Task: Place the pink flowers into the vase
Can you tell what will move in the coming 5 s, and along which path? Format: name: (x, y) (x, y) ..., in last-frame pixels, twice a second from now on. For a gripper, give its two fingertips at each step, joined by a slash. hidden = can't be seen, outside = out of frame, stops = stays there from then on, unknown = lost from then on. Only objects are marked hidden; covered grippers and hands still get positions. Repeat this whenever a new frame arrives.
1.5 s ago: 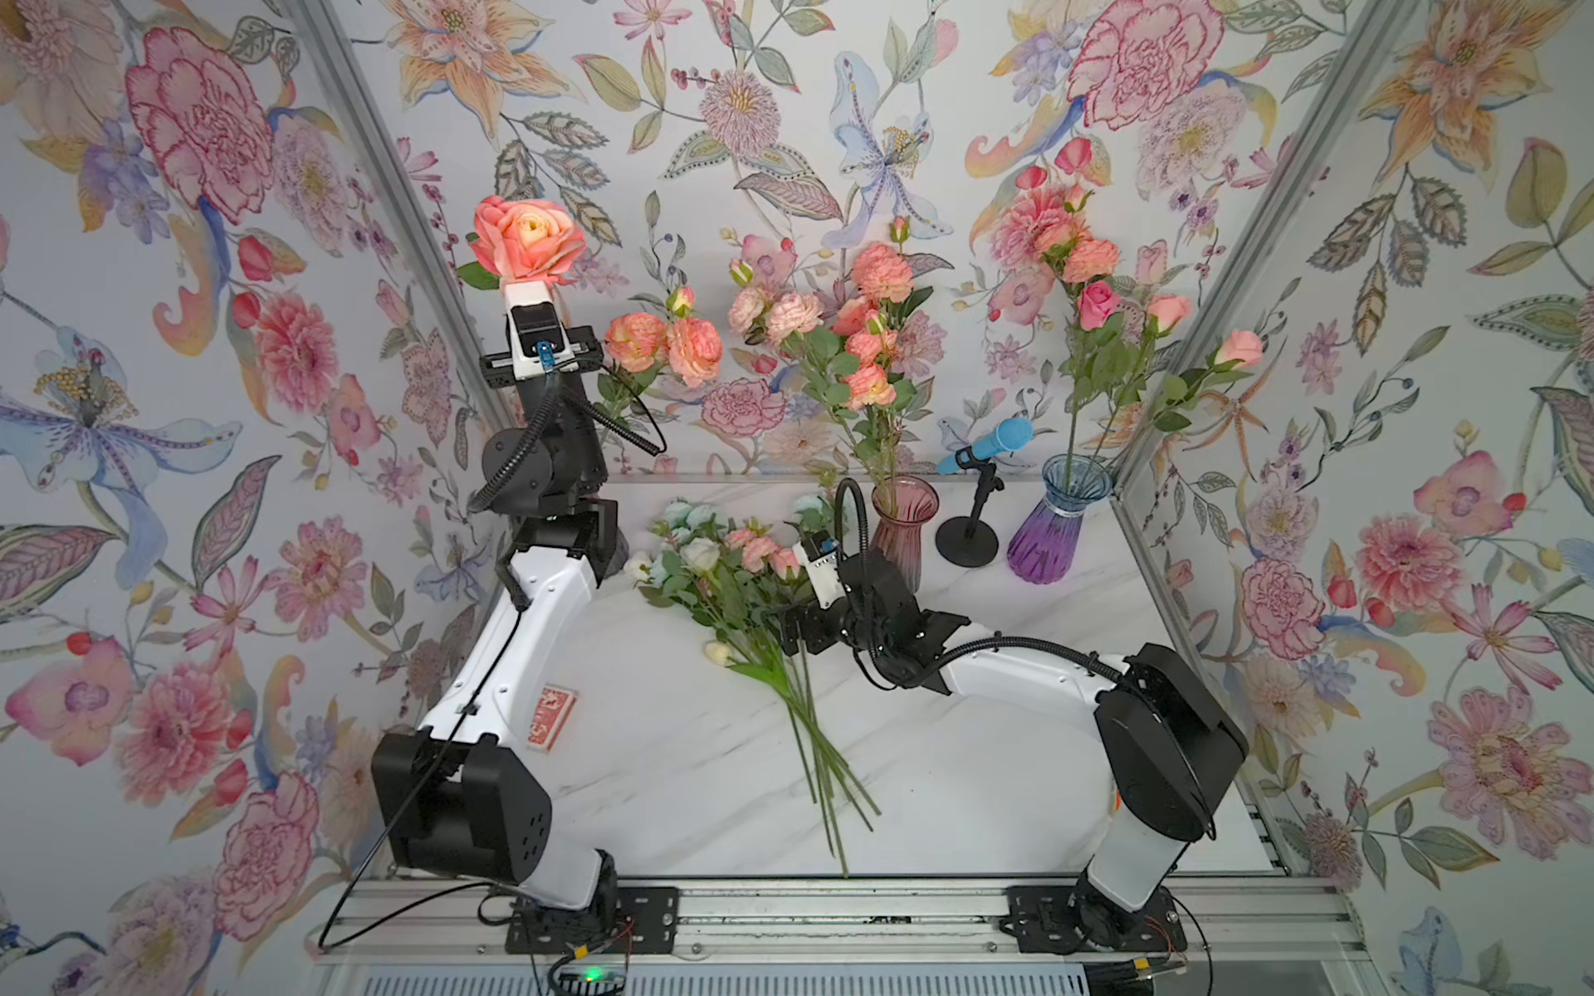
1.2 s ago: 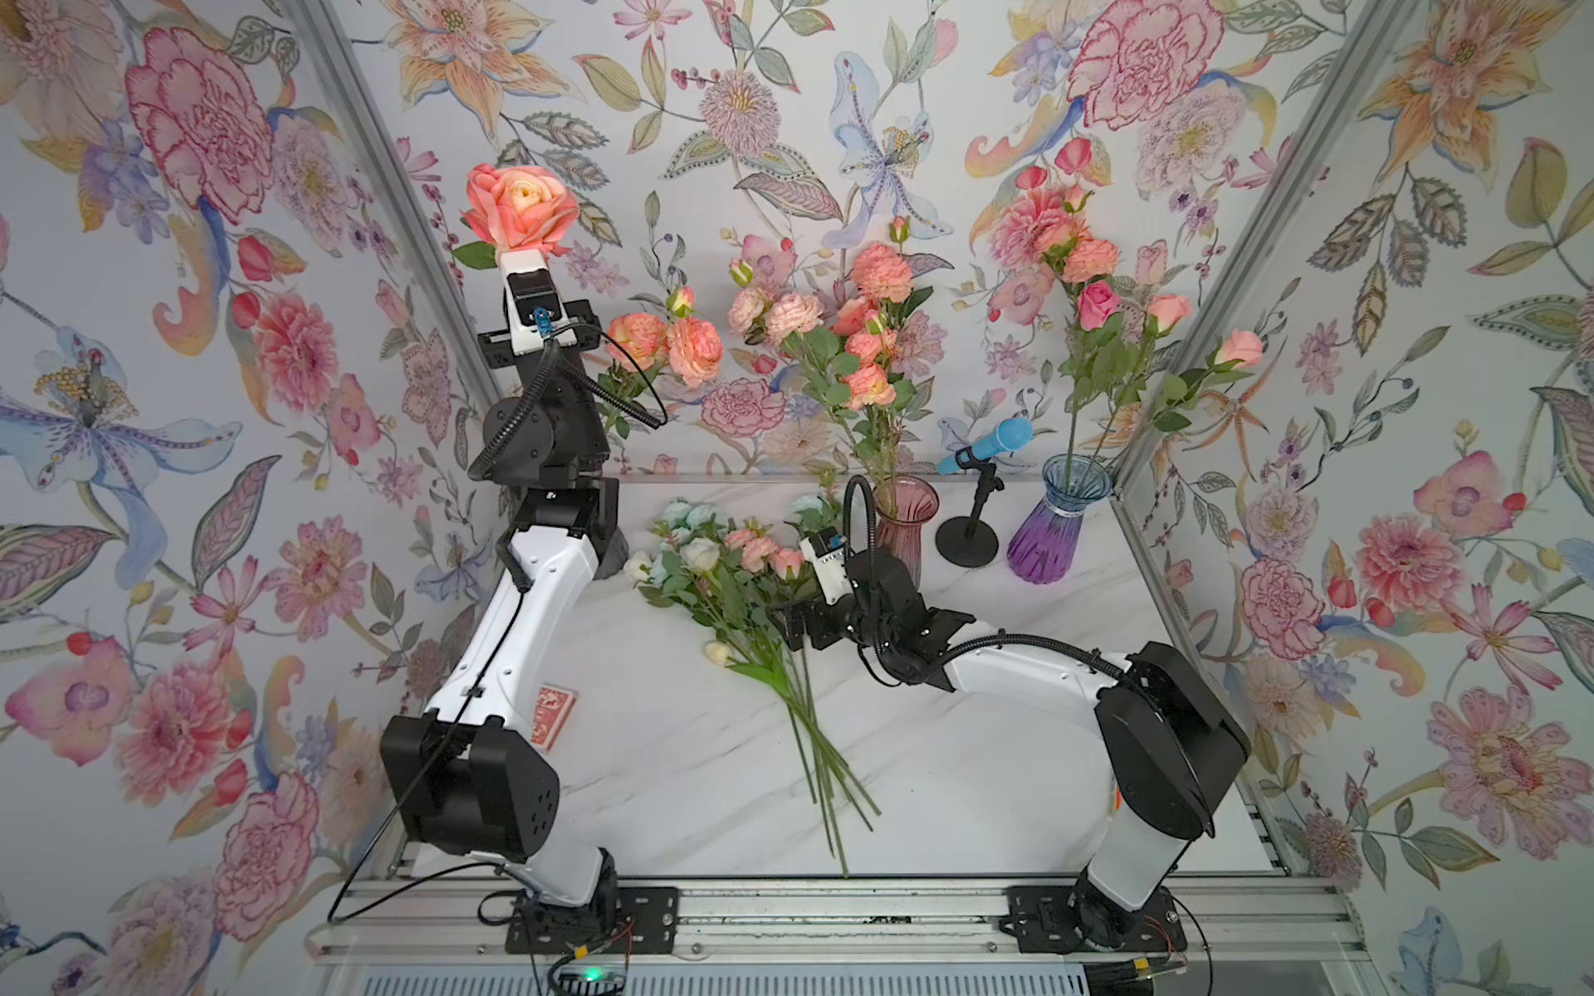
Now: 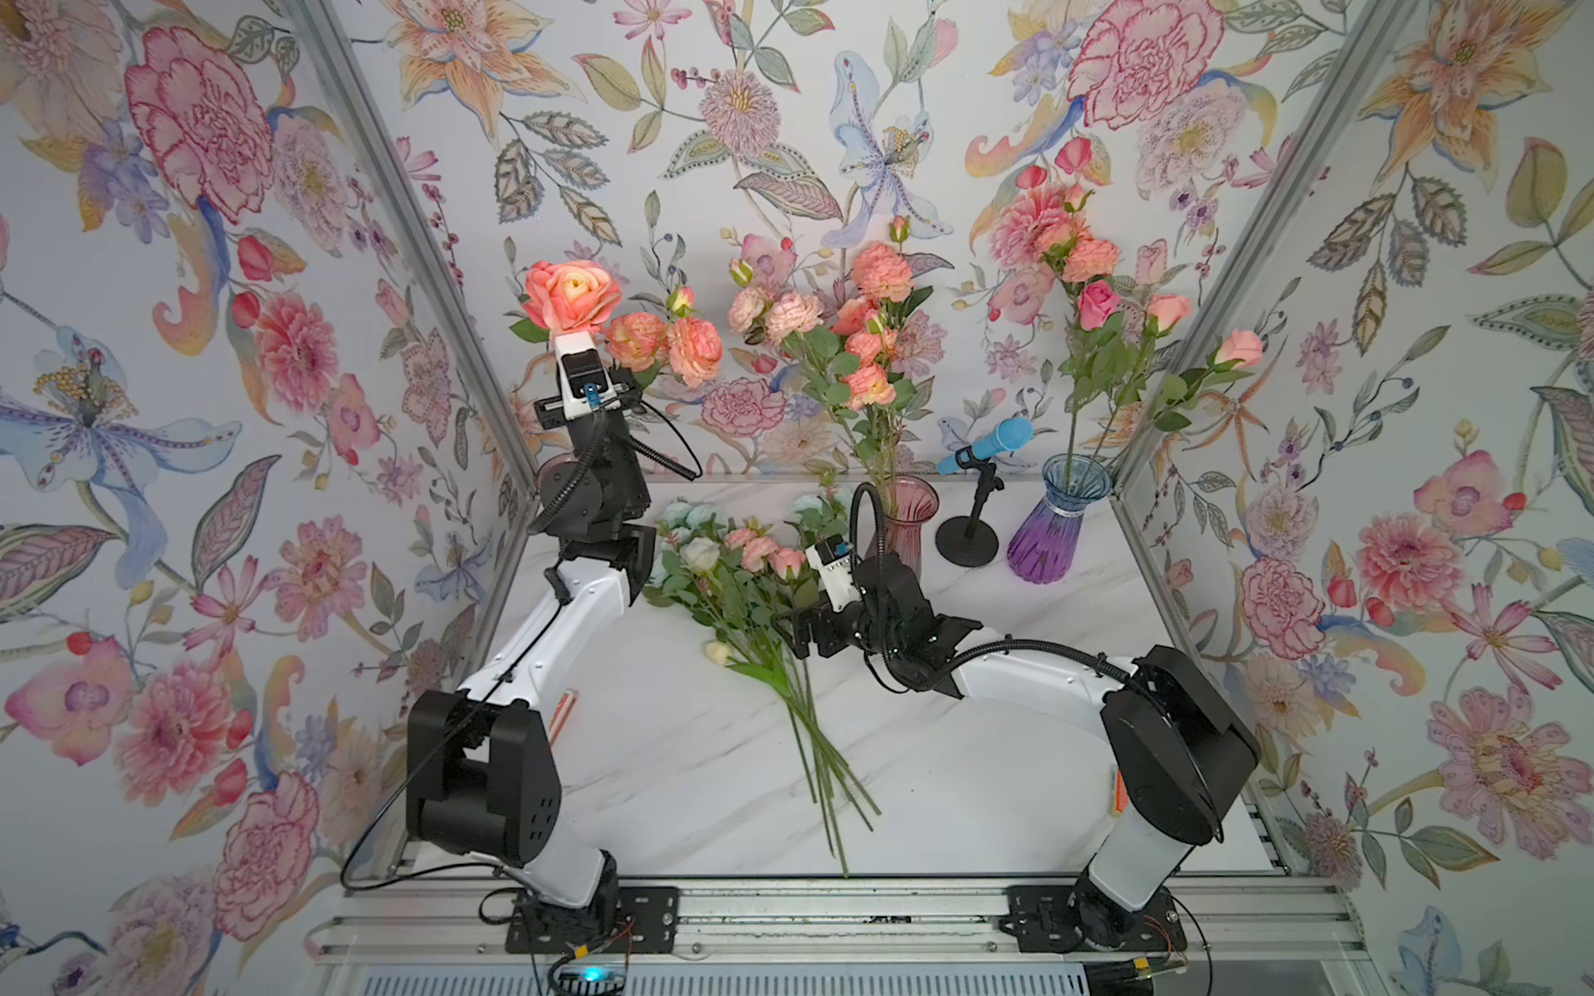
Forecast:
large peach rose: (570, 324) (585, 288) (600, 251) (595, 238) (630, 331) (611, 326) (592, 321) (573, 316) (617, 342) (661, 368) (705, 393)
left gripper: (575, 356)/(588, 356) (575, 296)/(585, 298) (575, 237)/(583, 239) (568, 233)/(575, 235) (605, 326)/(613, 329) (599, 331)/(608, 333) (592, 336)/(603, 337) (585, 341)/(598, 341) (611, 383)/(633, 359) (637, 426)/(667, 378) (662, 468)/(702, 396)
right gripper: (775, 622)/(794, 655) (777, 624)/(798, 656) (780, 625)/(802, 657) (788, 616)/(812, 649) (794, 622)/(822, 660) (778, 596)/(809, 635) (761, 569)/(797, 610) (745, 543)/(785, 585) (730, 525)/(760, 556) (715, 506)/(735, 527) (700, 488)/(710, 498)

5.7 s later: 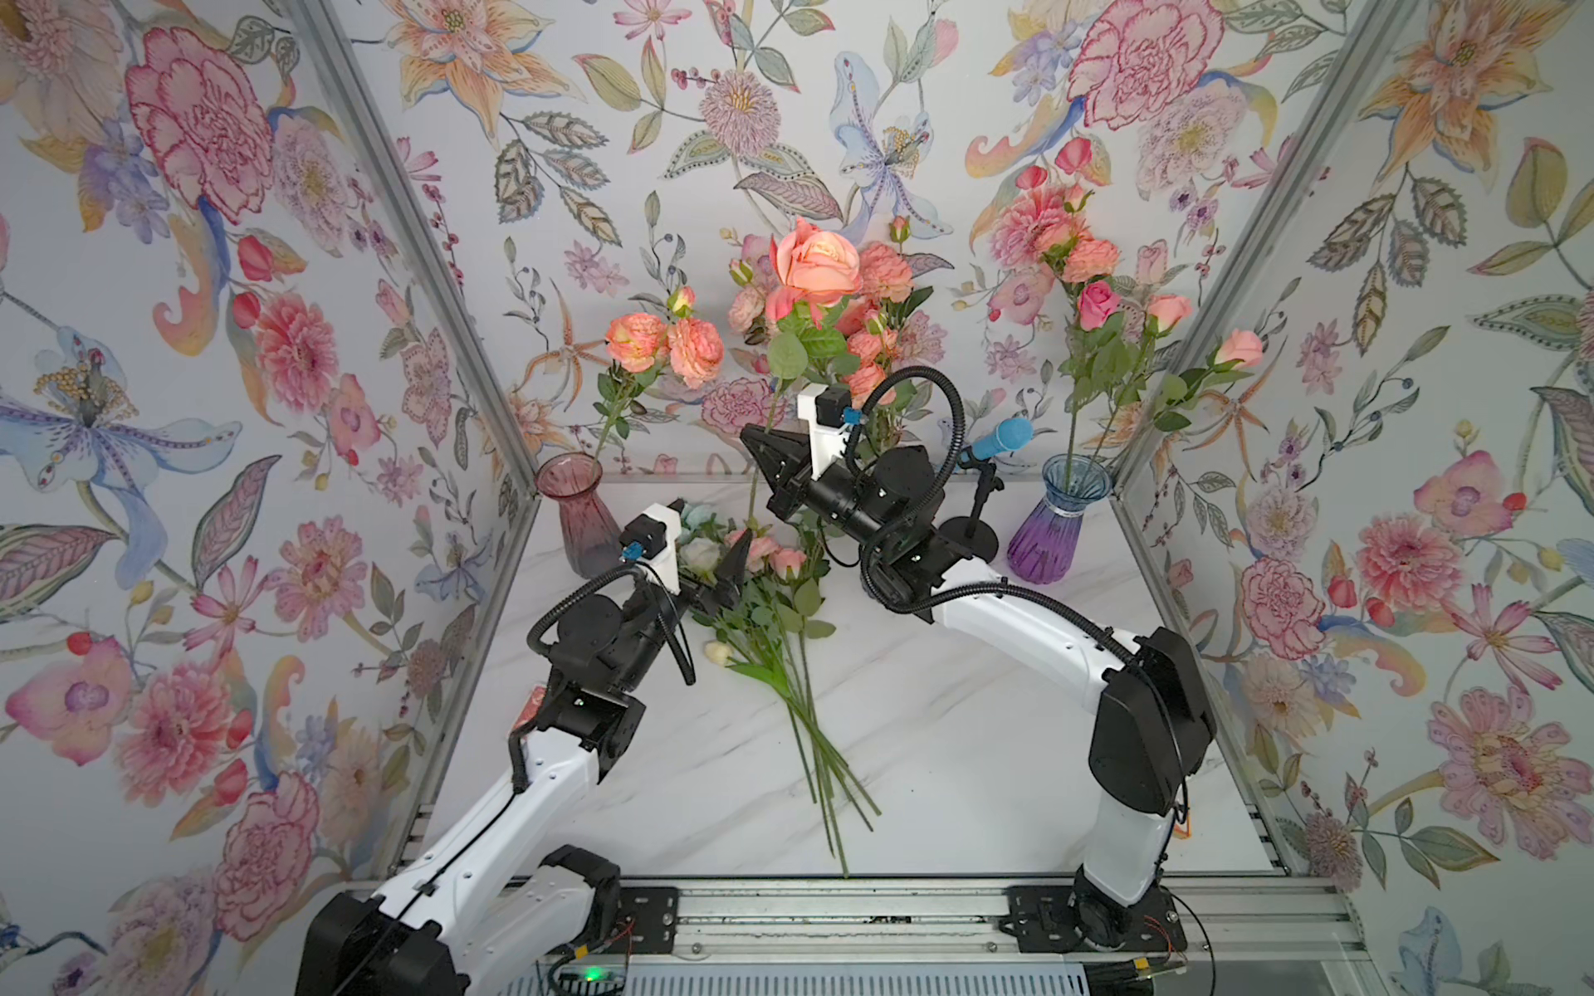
large peach rose: (797, 339) (800, 331) (792, 336) (801, 341) (806, 360) (810, 389) (786, 417) (745, 435) (709, 438) (687, 442) (687, 444)
left gripper: (690, 558)/(750, 528) (710, 513)/(755, 523) (722, 515)/(740, 513) (704, 517)/(718, 516) (697, 521)/(710, 521) (693, 532)/(707, 532) (619, 553)/(655, 548) (552, 573)/(609, 560) (562, 585)/(617, 566) stops
right gripper: (742, 428)/(747, 438) (732, 428)/(737, 438) (722, 436)/(727, 446) (749, 416)/(725, 447) (755, 407)/(737, 430) (757, 413)/(749, 426) (729, 417)/(721, 428) (686, 418)/(678, 428) (657, 425)/(650, 435) (637, 434)/(629, 444) (627, 449)/(620, 457)

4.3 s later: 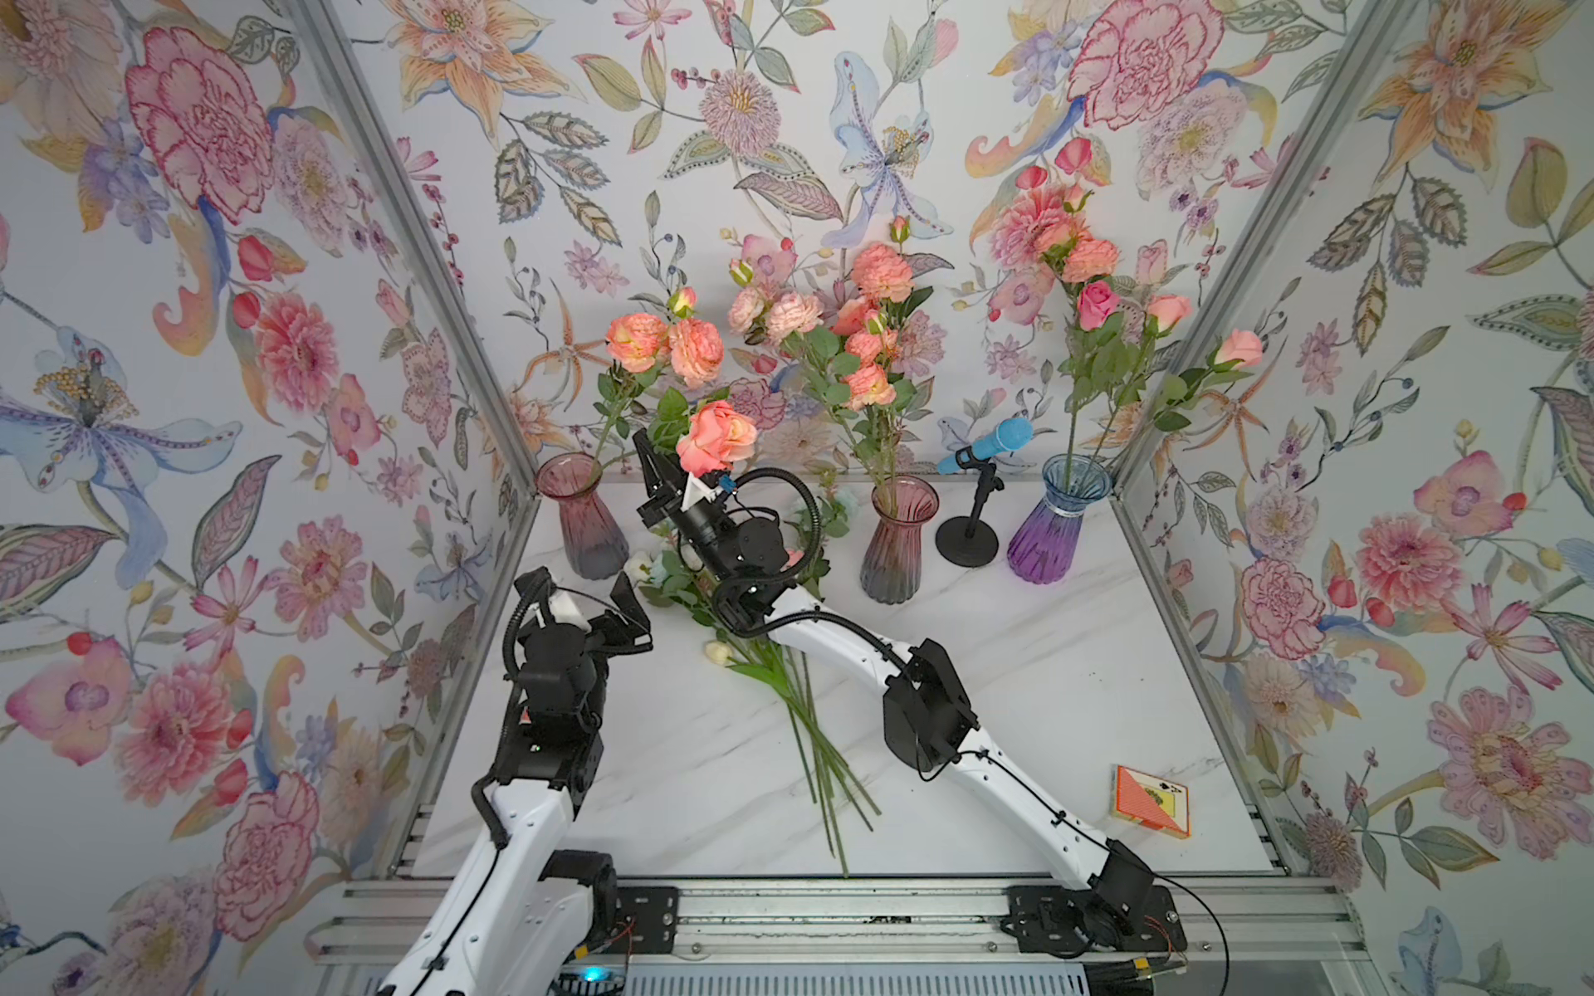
large peach rose: (687, 441) (687, 443) (687, 445) (683, 435) (668, 423) (638, 428) (621, 435) stops
left gripper: (568, 593)/(623, 570) (569, 593)/(624, 570) (570, 593)/(625, 570) (572, 593)/(627, 570) (575, 593)/(630, 570) (577, 593)/(631, 570) (579, 591)/(634, 569) (591, 587)/(645, 565) (618, 582)/(668, 559) (634, 580)/(682, 557) (638, 580)/(685, 555)
right gripper: (640, 428)/(633, 438) (631, 443)/(624, 452) (622, 458)/(615, 465) (628, 454)/(621, 461) (643, 442)/(638, 455) (649, 442)/(635, 457) (666, 474)/(631, 478) (713, 518)/(690, 533) (766, 569)/(777, 607) (776, 623)/(790, 656) (780, 641)/(796, 668)

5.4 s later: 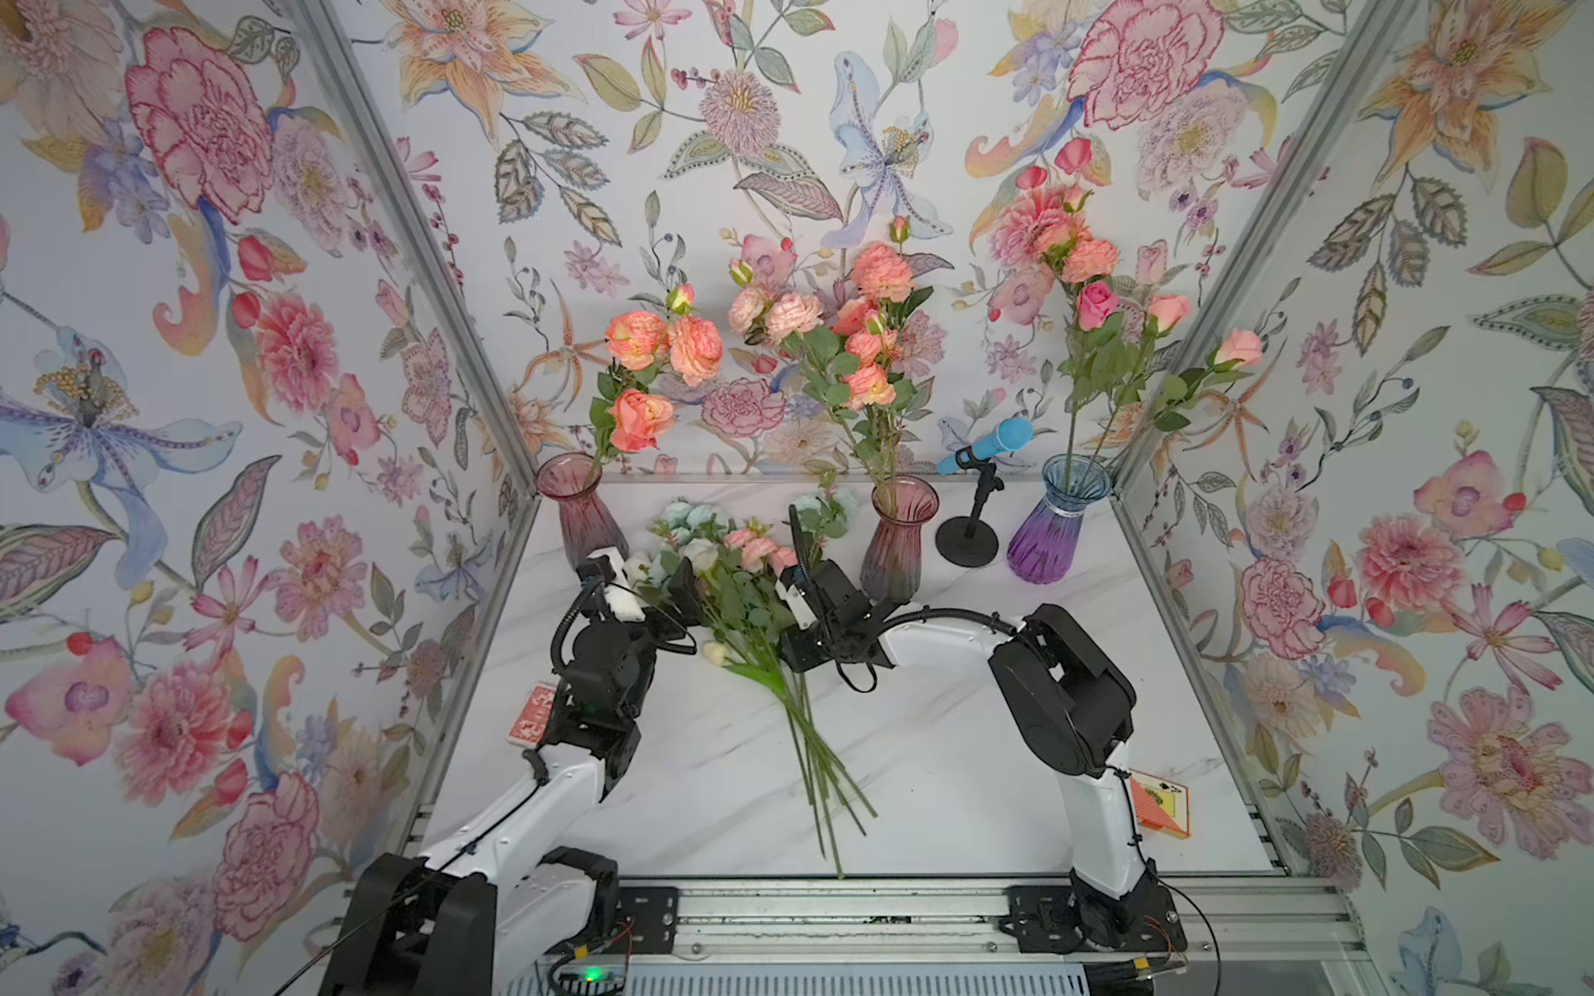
right gripper: (782, 647)/(794, 670) (785, 650)/(800, 670) (789, 649)/(802, 669) (793, 648)/(805, 668) (798, 648)/(808, 668) (803, 654)/(813, 674) (806, 649)/(820, 673) (806, 650)/(823, 676) stops

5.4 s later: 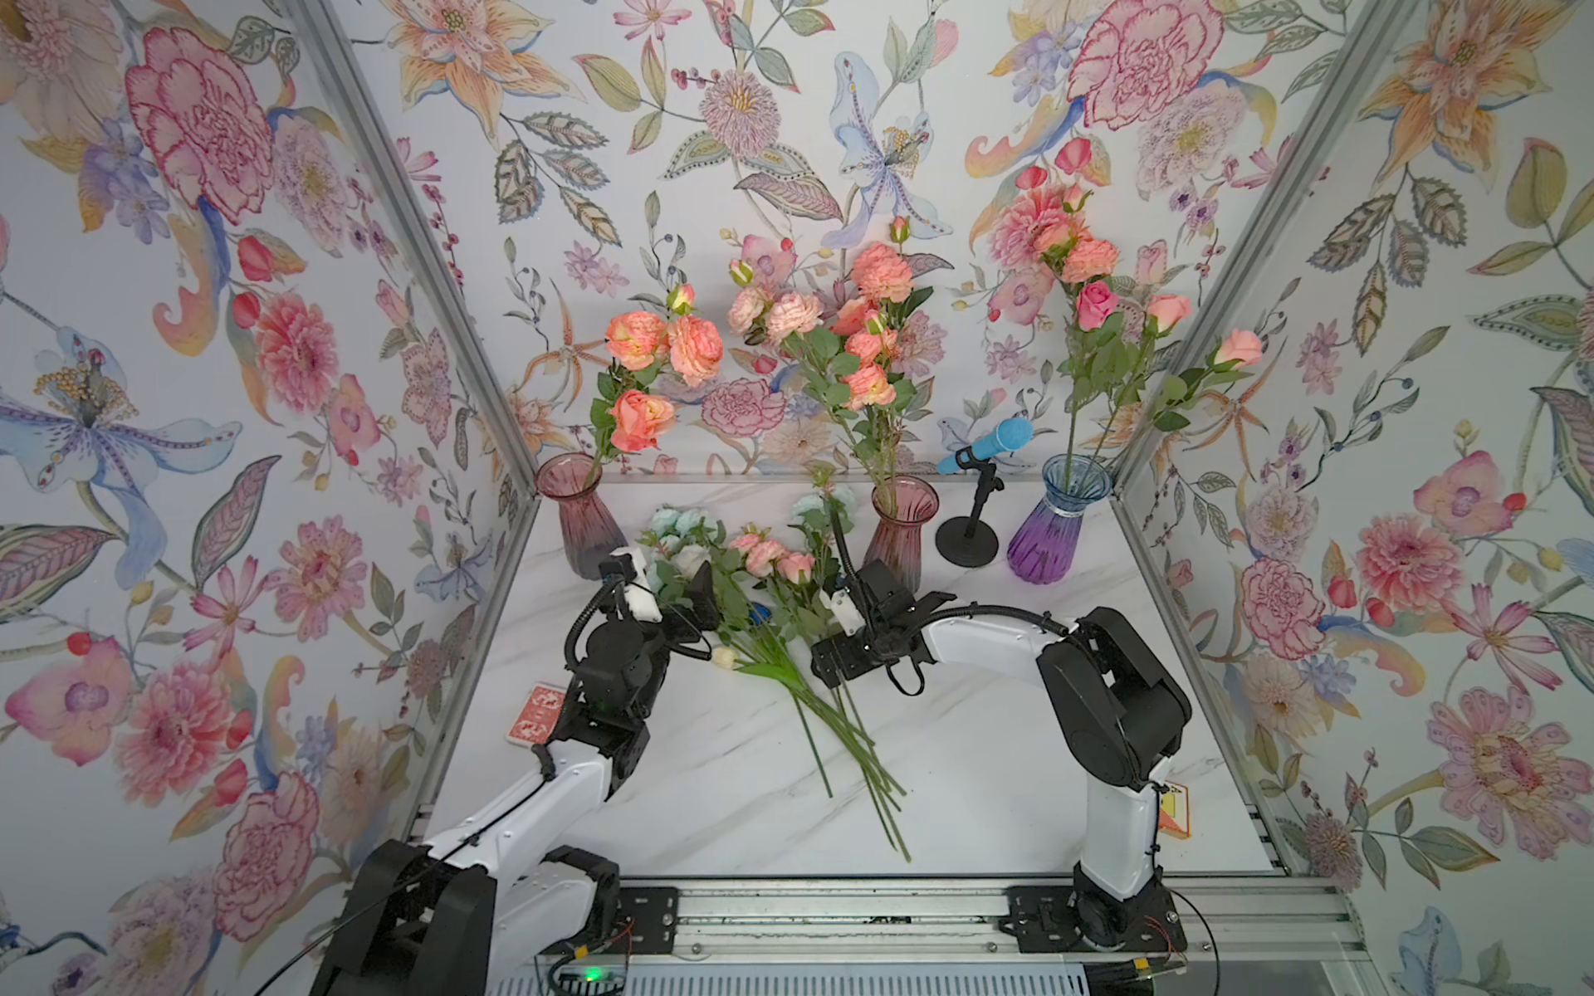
pale pink double-bloom stem: (790, 608) (790, 608) (790, 608) (790, 608) (797, 602) (770, 584) (764, 601) (763, 607) (752, 581) (739, 582) (735, 577)
left gripper: (660, 580)/(707, 560) (674, 585)/(721, 564) (688, 590)/(735, 568) (695, 593)/(742, 570) (695, 593)/(742, 570) (691, 591)/(739, 567) (689, 592)/(734, 568) (696, 592)/(739, 569) (716, 586)/(754, 563) (730, 567)/(759, 552) (735, 560)/(755, 547)
right gripper: (809, 657)/(829, 685) (811, 658)/(831, 687) (813, 659)/(833, 689) (809, 667)/(827, 690) (829, 657)/(841, 678) (823, 648)/(835, 666) (826, 668)/(839, 686) (834, 679)/(846, 696) (835, 664)/(848, 682) (829, 673)/(841, 691) (824, 674)/(837, 692)

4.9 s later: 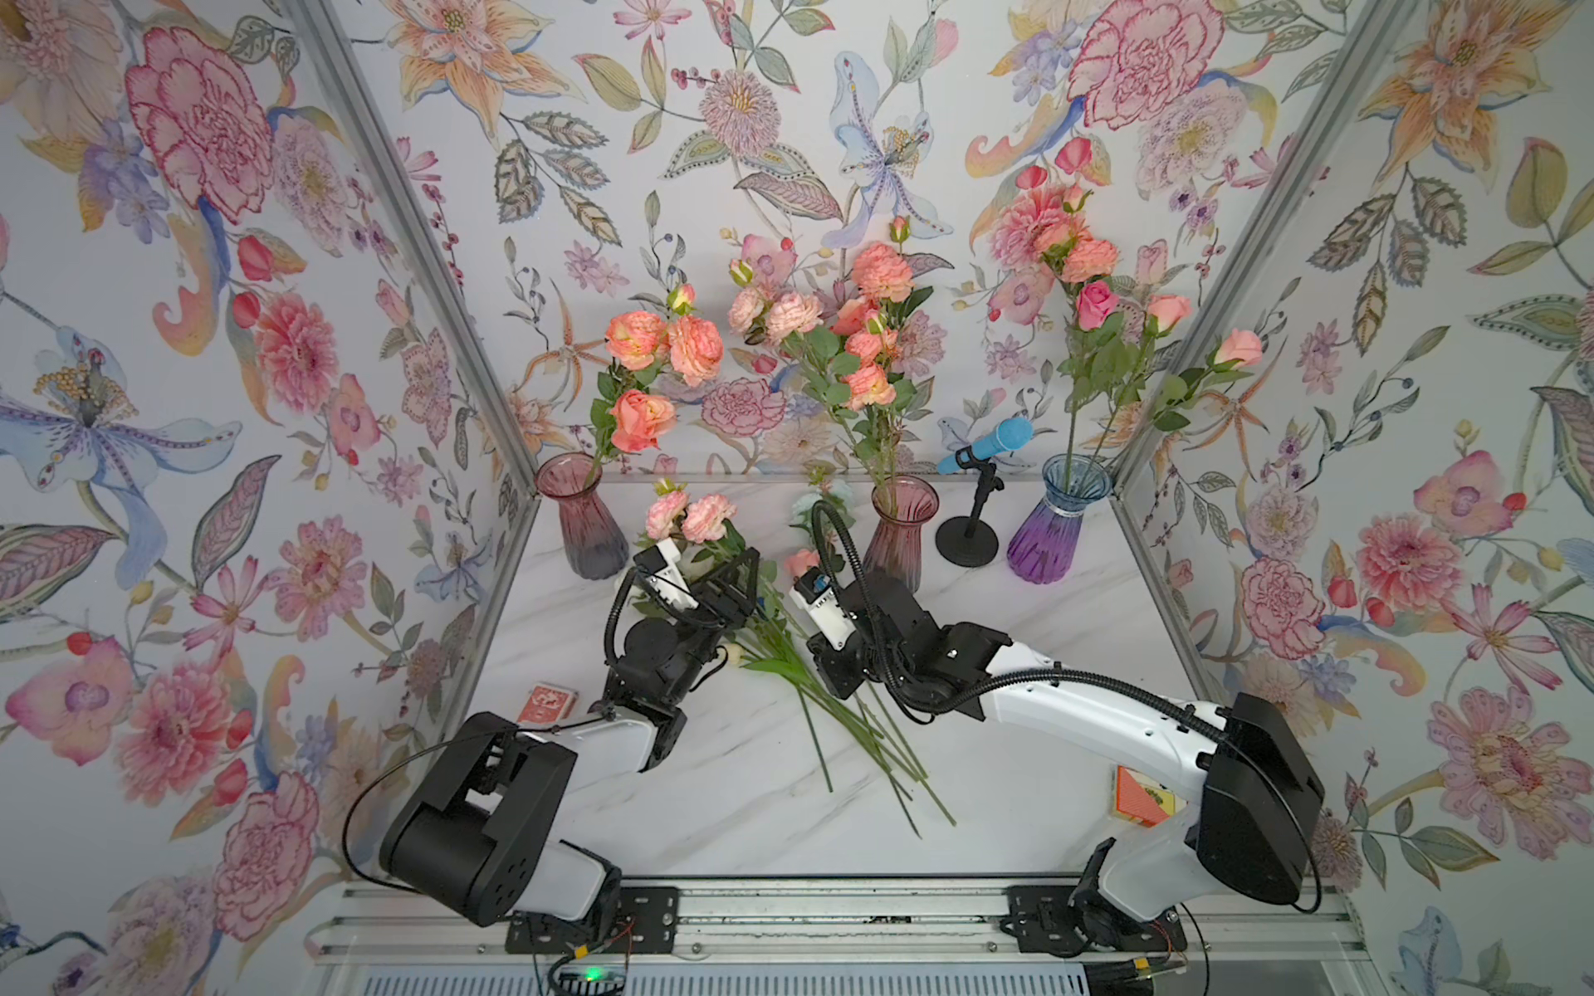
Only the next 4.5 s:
pale pink double-bloom stem: (737, 580) (727, 563) (727, 548) (707, 499) (700, 442) (731, 432) (770, 433) (790, 429) (793, 429) (807, 421)
left gripper: (732, 563)/(755, 548) (743, 553)/(755, 545) (747, 551)/(757, 543) (729, 522)/(739, 519) (725, 476)/(735, 473) (744, 467)/(754, 465) (767, 468)/(777, 468) (788, 477)/(798, 477) (791, 480)/(808, 485) (785, 478)/(824, 503)
right gripper: (827, 677)/(839, 695) (813, 662)/(829, 684) (802, 644)/(825, 678) (804, 584)/(832, 625) (793, 495)/(826, 547) (788, 473)/(824, 528) (787, 471)/(824, 525) (791, 458)/(823, 511) (798, 454)/(816, 488) (800, 448)/(812, 468)

